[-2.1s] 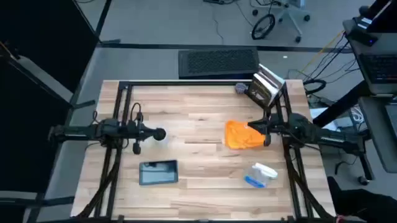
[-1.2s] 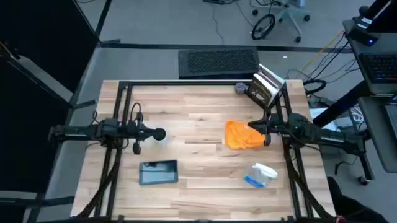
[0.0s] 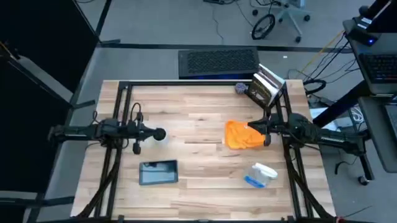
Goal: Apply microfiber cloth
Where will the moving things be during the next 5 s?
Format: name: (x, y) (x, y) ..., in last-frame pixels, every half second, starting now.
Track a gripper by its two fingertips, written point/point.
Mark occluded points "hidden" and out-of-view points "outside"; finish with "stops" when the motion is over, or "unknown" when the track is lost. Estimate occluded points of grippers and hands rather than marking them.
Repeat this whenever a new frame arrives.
left gripper: (157, 133)/(157, 131) (157, 133)/(157, 131) (157, 133)/(157, 131) (157, 133)/(157, 131) (157, 133)/(157, 131) (157, 133)/(157, 131) (157, 128)/(157, 126) (152, 131)/(151, 128) (151, 153)/(148, 147) (155, 180)/(150, 173) (153, 178)/(142, 174)

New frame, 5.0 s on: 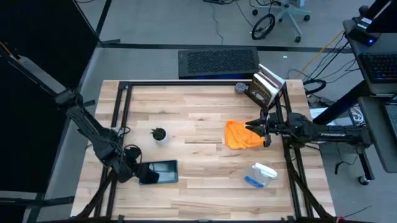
dark tablet with blue edge: (158, 172) (161, 172) (163, 172) (163, 173) (163, 173) (164, 173) (173, 178) (200, 191) stops
left gripper: (153, 178)/(142, 174) (154, 179)/(143, 175) (157, 178)/(146, 174) (158, 177)/(147, 173) (158, 177)/(147, 173) (157, 176)/(148, 173) (156, 175)/(151, 173) (159, 172)/(157, 172) (166, 173)/(164, 172) (173, 178)/(169, 177) (179, 183)/(175, 182)
right gripper: (245, 123)/(245, 127) (231, 129)/(231, 133) (201, 149)/(202, 153) (188, 162)/(189, 166) (182, 170)/(182, 174) (182, 171)/(182, 175) (181, 171)/(182, 175) (186, 169)/(187, 174) (206, 188)/(207, 192) (209, 191)/(210, 195) (213, 193)/(212, 197)

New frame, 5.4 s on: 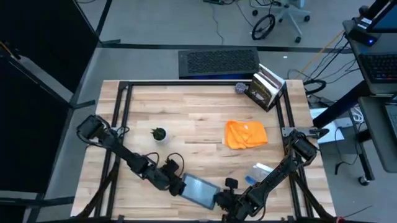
dark tablet with blue edge: (199, 191) (197, 191) (195, 188) (194, 181) (197, 174) (199, 171) (200, 169) (200, 168) (201, 165) (204, 154) (211, 145)
clear spray bottle with blue liquid: (260, 176) (260, 176) (260, 176) (260, 176) (260, 176) (260, 176) (255, 176) (248, 177) (243, 178) stops
left gripper: (185, 186)/(179, 185) (188, 191)/(183, 188) (188, 190)/(185, 186) (187, 183)/(187, 180) (190, 176)/(190, 173) (192, 173)/(192, 170) (193, 171)/(193, 168) (193, 170)/(193, 167) (195, 167)/(194, 164) (200, 157)/(198, 154) (206, 149)/(205, 146)
right gripper: (215, 196)/(214, 199) (215, 193)/(214, 197) (218, 184)/(217, 191) (229, 164)/(229, 179) (265, 142)/(264, 155) (273, 156)/(274, 168) (267, 168)/(269, 179) (260, 177)/(261, 187) (255, 182)/(255, 191) (254, 171)/(254, 181) (254, 164)/(255, 183)

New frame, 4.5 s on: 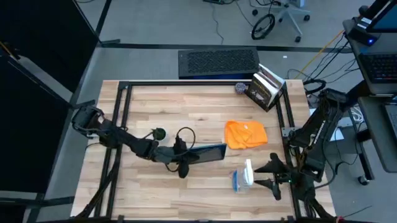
dark tablet with blue edge: (204, 154) (211, 145) (216, 139) (221, 135) (224, 137) (229, 137) (240, 141) stops
left gripper: (200, 157)/(198, 154) (206, 149)/(205, 146) (211, 143)/(210, 140) (215, 139)/(214, 136) (217, 140)/(217, 137) (222, 140)/(222, 137) (233, 143)/(233, 139) stops
right gripper: (254, 171)/(254, 181) (254, 164)/(255, 183) (254, 163)/(256, 183) (254, 161)/(257, 183) (248, 159)/(250, 182) (241, 158)/(244, 181) (239, 159)/(240, 180) stops

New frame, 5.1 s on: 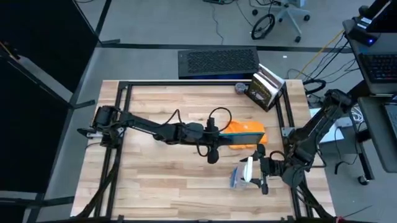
dark tablet with blue edge: (242, 139) (239, 133) (238, 125) (236, 122) (236, 121) (236, 121) (236, 122) (232, 127) (228, 127) (221, 128) (208, 160)
orange microfiber cloth: (246, 134) (246, 134) (246, 134) (246, 134) (245, 134) (244, 135) (242, 137) (239, 138) stops
left gripper: (233, 141)/(233, 137) (231, 135)/(230, 132) (230, 128)/(230, 125) (230, 125)/(229, 122) (228, 124)/(228, 121) (228, 124)/(228, 121) (229, 125)/(228, 122) (226, 129)/(225, 126) (222, 130)/(220, 127) (215, 131)/(213, 128) (202, 159)/(203, 157)
right gripper: (239, 160)/(241, 178) (248, 162)/(250, 181) (252, 159)/(253, 177) (255, 153)/(252, 162) (256, 145)/(251, 150) (254, 140)/(248, 145) (250, 139)/(242, 145) (249, 141)/(241, 147) (249, 142)/(241, 147) (250, 144)/(243, 152) (249, 144)/(242, 152)

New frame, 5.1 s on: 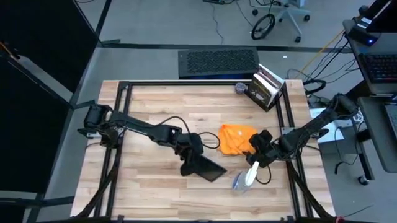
dark tablet with blue edge: (205, 166) (211, 169) (211, 171) (211, 181) stops
orange microfiber cloth: (238, 139) (238, 139) (238, 139) (238, 139) (238, 139) (237, 139) (236, 138) (232, 132) (225, 130) (222, 141) (221, 145)
left gripper: (200, 164)/(201, 162) (204, 167)/(207, 164) (202, 168)/(210, 161) (201, 171)/(211, 158) (203, 176)/(210, 163) (205, 181)/(208, 168) (205, 184)/(207, 172) (203, 186)/(205, 174) (201, 186)/(203, 175) (196, 190)/(199, 181) (189, 197)/(192, 190)
right gripper: (249, 144)/(242, 152) (249, 144)/(242, 152) (249, 144)/(242, 152) (248, 143)/(241, 151) (244, 142)/(239, 150) (239, 141)/(236, 148) (236, 139)/(234, 144) (230, 133)/(230, 135) (223, 130)/(222, 132) (220, 140)/(219, 142) (218, 143)/(217, 146)

